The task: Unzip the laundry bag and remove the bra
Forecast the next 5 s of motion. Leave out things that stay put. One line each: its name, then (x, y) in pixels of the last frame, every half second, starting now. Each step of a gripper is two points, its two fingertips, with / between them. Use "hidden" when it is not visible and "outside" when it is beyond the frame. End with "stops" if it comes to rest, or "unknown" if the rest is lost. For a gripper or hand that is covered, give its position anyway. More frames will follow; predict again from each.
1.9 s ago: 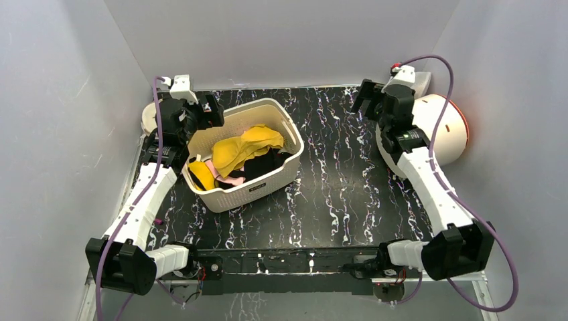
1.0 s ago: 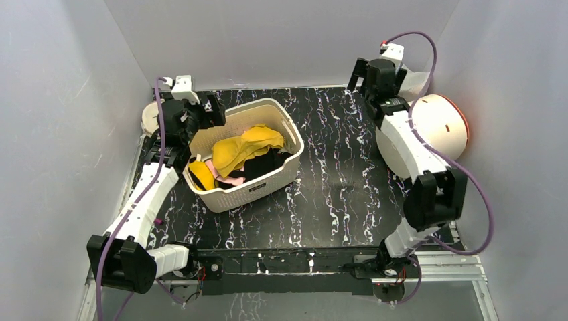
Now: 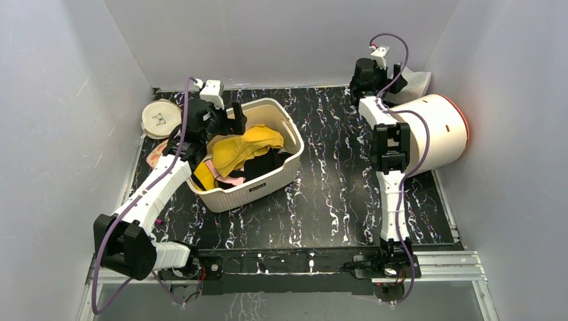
white mesh laundry bag: (407, 86) (405, 86) (339, 88) (349, 120) (326, 157) (323, 169) (321, 174) (317, 180) (316, 182) (322, 178) (327, 179)
robot's left gripper: (220, 115)/(245, 118) (222, 116)/(246, 119) (221, 115)/(246, 118) (223, 114)/(248, 117) (246, 123)/(268, 131) (294, 160)/(311, 180) (299, 191)/(308, 217) (309, 193)/(309, 206) (307, 193)/(307, 193) (313, 188)/(313, 188) (318, 185)/(318, 185)
robot's right gripper: (389, 75)/(406, 80) (388, 89)/(391, 89) (330, 93)/(330, 93) (343, 130)/(344, 130) (333, 166)/(333, 166) (329, 178)/(330, 179) (324, 188)/(325, 189) (323, 194)/(324, 195) (320, 189)/(327, 190) (330, 162)/(350, 162) (342, 172)/(360, 157)

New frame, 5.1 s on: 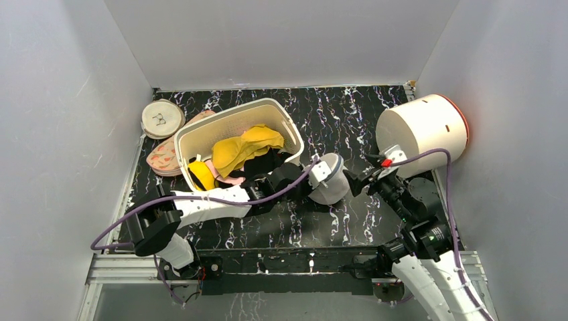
robot's left gripper: (316, 185)/(316, 185) (321, 187)/(321, 187) (323, 188)/(323, 188) (324, 190)/(324, 190) (325, 190)/(325, 190) (325, 190)/(325, 190) (325, 189)/(325, 189) (325, 187)/(325, 187) (323, 187)/(323, 187) (318, 177)/(329, 192) (323, 167)/(340, 178)
robot's right gripper: (344, 169)/(363, 156) (334, 195)/(338, 182) (332, 194)/(334, 185) (331, 191)/(333, 185) (332, 188)/(333, 184) (334, 182)/(334, 182) (338, 179)/(338, 179) (348, 169)/(348, 169) (350, 169)/(350, 169) (344, 172)/(344, 172) (343, 173)/(343, 173)

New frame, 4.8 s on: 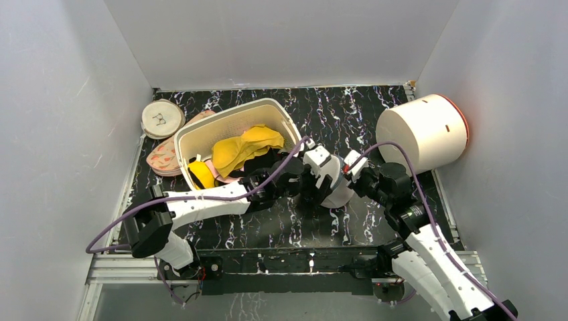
white mesh laundry bag: (334, 182) (329, 183) (329, 185) (323, 195) (320, 198) (322, 195) (326, 193) (328, 192) (329, 192) (330, 197) (332, 200)
robot's left gripper: (318, 175)/(331, 189) (325, 169)/(342, 179) (335, 179)/(335, 180) (315, 185)/(315, 185) (307, 182)/(311, 187) (321, 166)/(334, 177) (326, 175)/(344, 185) (338, 175)/(348, 180) (338, 177)/(346, 181) (337, 178)/(337, 178) (321, 182)/(321, 182)

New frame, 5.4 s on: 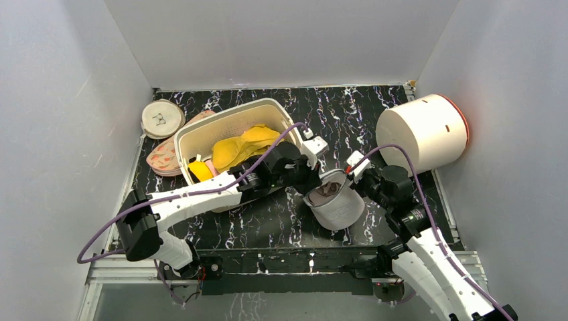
robot's left gripper: (321, 182)/(321, 182) (325, 174)/(332, 180) (335, 173)/(336, 173) (321, 171)/(321, 171) (315, 174)/(315, 174) (322, 173)/(328, 178) (331, 172)/(339, 179) (325, 176)/(325, 176) (313, 179)/(313, 179) (318, 172)/(327, 180) (329, 171)/(332, 174)

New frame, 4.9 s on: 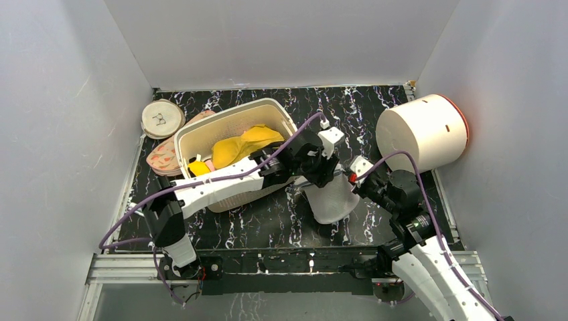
white mesh laundry bag: (330, 193) (332, 191) (323, 193) (326, 195) (329, 189) (329, 185) (326, 184) (309, 196) (320, 183) (334, 164) (333, 165)
robot's left gripper: (324, 170)/(332, 177) (329, 173)/(329, 173) (315, 176)/(315, 176) (311, 180)/(312, 181) (319, 174)/(326, 181) (326, 171)/(326, 171) (316, 172)/(316, 172) (308, 174)/(308, 174) (325, 153)/(325, 153) (330, 146)/(330, 146) (329, 145)/(329, 145)
robot's right gripper: (343, 170)/(343, 170) (345, 169)/(345, 169) (345, 169)/(345, 169) (342, 171)/(342, 171) (341, 172)/(341, 172) (341, 172)/(341, 172) (339, 169)/(339, 169) (340, 172)/(346, 165) (337, 176)/(358, 156) (346, 159)/(370, 151) (327, 174)/(343, 170)

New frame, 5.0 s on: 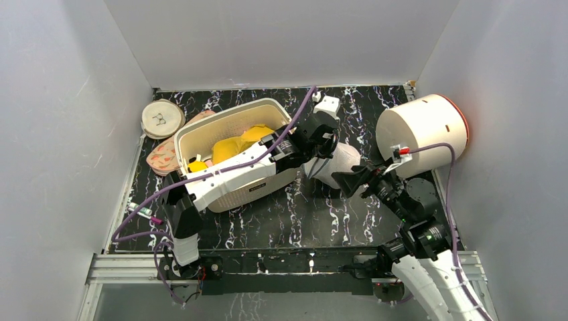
white mesh laundry bag: (333, 165) (332, 165) (331, 164) (333, 163) (340, 163) (339, 171) (337, 174) (332, 177) (339, 179) stops
robot's left gripper: (329, 144)/(329, 144) (329, 145)/(329, 145) (328, 147)/(328, 147) (329, 146)/(330, 146) (296, 153)/(315, 171) (309, 163)/(317, 187) (316, 168)/(316, 168) (334, 140)/(334, 140) (332, 143)/(332, 143) (311, 124)/(323, 129) (291, 104)/(319, 115)
robot's right gripper: (333, 172)/(351, 167) (319, 172)/(331, 171) (302, 178)/(312, 178) (313, 174)/(313, 174) (322, 169)/(322, 169) (323, 166)/(323, 166) (332, 170)/(336, 173) (354, 163)/(377, 166) (350, 174)/(374, 181) (348, 174)/(372, 181) (338, 172)/(366, 175)

